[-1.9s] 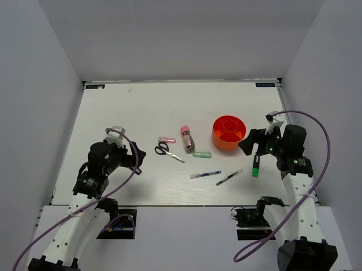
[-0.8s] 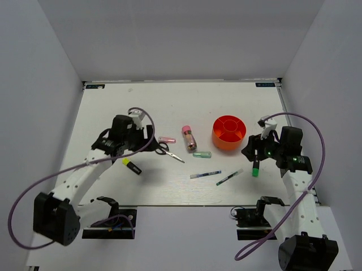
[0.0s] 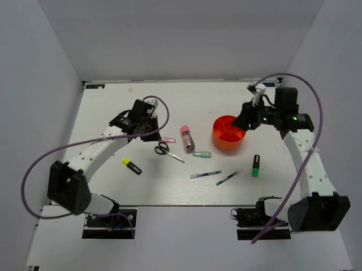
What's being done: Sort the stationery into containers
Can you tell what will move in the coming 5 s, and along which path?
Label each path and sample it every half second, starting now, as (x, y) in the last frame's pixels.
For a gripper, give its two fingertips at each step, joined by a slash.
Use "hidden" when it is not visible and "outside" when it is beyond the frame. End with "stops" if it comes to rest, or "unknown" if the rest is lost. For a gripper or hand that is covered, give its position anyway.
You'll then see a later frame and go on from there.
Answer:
clear tube with pink cap: (187, 138) (190, 138) (189, 138) (189, 138) (191, 137) (190, 129) (207, 120) (221, 115) (227, 114) (229, 116) (230, 119)
robot's left gripper: (159, 139)/(160, 139) (117, 148)/(136, 147) (114, 149)/(133, 147) (114, 149)/(133, 147) (114, 149)/(133, 147) (115, 149)/(134, 147) (116, 150)/(135, 148) (118, 151)/(137, 149) stops
robot's right gripper: (230, 123)/(235, 120) (177, 125)/(190, 117) (182, 128)/(194, 122) (183, 134)/(193, 129) (184, 136)/(191, 133) (182, 135)/(189, 132) (196, 110)/(203, 105) (217, 105)/(226, 102) (222, 105)/(231, 103) (225, 105)/(234, 103) (225, 112)/(234, 110)

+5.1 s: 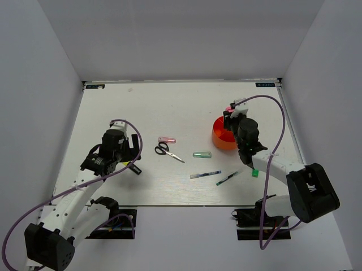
clear tube with pink cap: (230, 120) hidden hidden (230, 129) stops
small pink translucent case: (167, 140) (167, 140) (167, 140) (167, 140) (166, 140) (168, 135) (196, 116) (217, 123) (219, 123) (219, 124) (218, 130)
robot's left gripper: (120, 152)/(138, 151) (132, 155)/(147, 155) (153, 135)/(164, 139) (166, 138)/(171, 145) (166, 136)/(171, 144) (167, 135)/(169, 138) (196, 111)/(199, 112) (219, 121)/(221, 121) (221, 120)/(223, 120) (219, 122)/(221, 123) (217, 120)/(224, 121)
robot's right gripper: (225, 112)/(234, 110) (224, 112)/(237, 109) (223, 113)/(228, 110) (217, 150)/(217, 150) (217, 153)/(217, 153) (217, 155)/(221, 146) (235, 136)/(235, 136) (248, 129)/(248, 129) stops

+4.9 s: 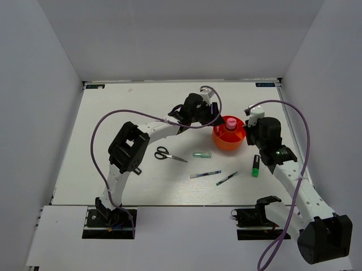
small green translucent case: (202, 155) (202, 155) (202, 155) hidden hidden hidden (206, 121) (213, 117) (219, 117) (219, 118) (219, 121)
robot's left gripper: (217, 120)/(224, 121) (208, 126)/(209, 127) (203, 146)/(207, 154) (202, 153)/(205, 160) (203, 151)/(205, 157) (203, 152)/(204, 156) (198, 123)/(202, 125) (215, 114)/(218, 115) (219, 116)/(222, 116) stops
robot's right gripper: (248, 130)/(248, 130) (240, 134)/(249, 130) (231, 146)/(233, 143) (230, 149)/(234, 144) (231, 148)/(235, 143) (233, 147)/(237, 143) (236, 144)/(236, 144) stops

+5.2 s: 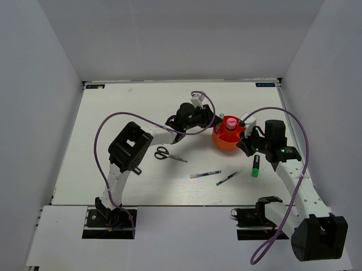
robot's left gripper: (219, 120)/(222, 120) (219, 121)/(223, 122) (219, 121)/(224, 121) (210, 111)/(214, 111) (157, 141)/(172, 143) (117, 154)/(123, 151) (105, 163)/(120, 156) stops
robot's right gripper: (237, 144)/(237, 144) (237, 144)/(237, 144) (236, 144)/(236, 144) (235, 146)/(239, 142) (221, 147)/(221, 147) (177, 139)/(177, 139) (156, 144)/(158, 142) (159, 144)/(161, 141) (162, 148)/(163, 144) (163, 147)/(163, 147) (167, 148)/(167, 148)

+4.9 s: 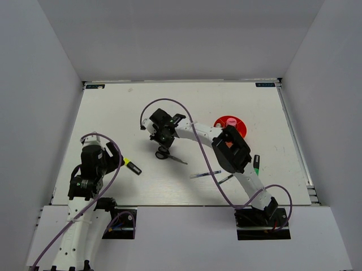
black-handled scissors: (170, 156) (181, 126) (219, 108) (226, 100) (230, 94) (234, 103) (234, 115) (227, 117) (224, 118) stops
robot's left gripper: (106, 163)/(121, 156) (108, 164)/(123, 158) (111, 165)/(126, 159) (111, 166)/(127, 159) (111, 166)/(127, 159) (111, 166)/(127, 160) (111, 166)/(127, 160) (119, 168)/(130, 163) (122, 170)/(129, 166) (124, 175)/(134, 167) (125, 167)/(134, 159)
robot's right gripper: (164, 147)/(164, 147) (179, 113)/(179, 113) (225, 94)/(225, 94) (235, 89)/(235, 89) (239, 84)/(239, 84) (242, 94)/(242, 94) (241, 106)/(241, 106) (238, 105)/(246, 103) (241, 101)/(248, 100) (227, 122)/(227, 122) (226, 129)/(227, 129)

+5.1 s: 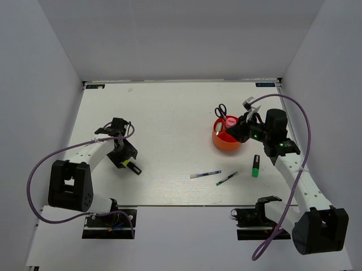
yellow-capped black highlighter: (132, 167) (132, 167) (132, 167) (133, 166) (168, 145) hidden hidden hidden hidden hidden hidden
robot's left gripper: (125, 167)/(134, 159) (124, 169)/(133, 161) (123, 168)/(132, 160) (126, 165)/(130, 162) (157, 132)/(162, 132) (216, 116)/(222, 118) (225, 110)/(231, 112) (219, 117)/(224, 119) (222, 118)/(227, 120) (228, 124)/(233, 126) (229, 122)/(235, 124)
robot's right gripper: (226, 130)/(227, 129) (226, 130)/(227, 129) (227, 129)/(228, 129) (225, 131)/(233, 126) (247, 127)/(247, 127) (270, 124)/(270, 124) (272, 126)/(272, 126) (271, 132)/(271, 132) (266, 135)/(266, 135) stops

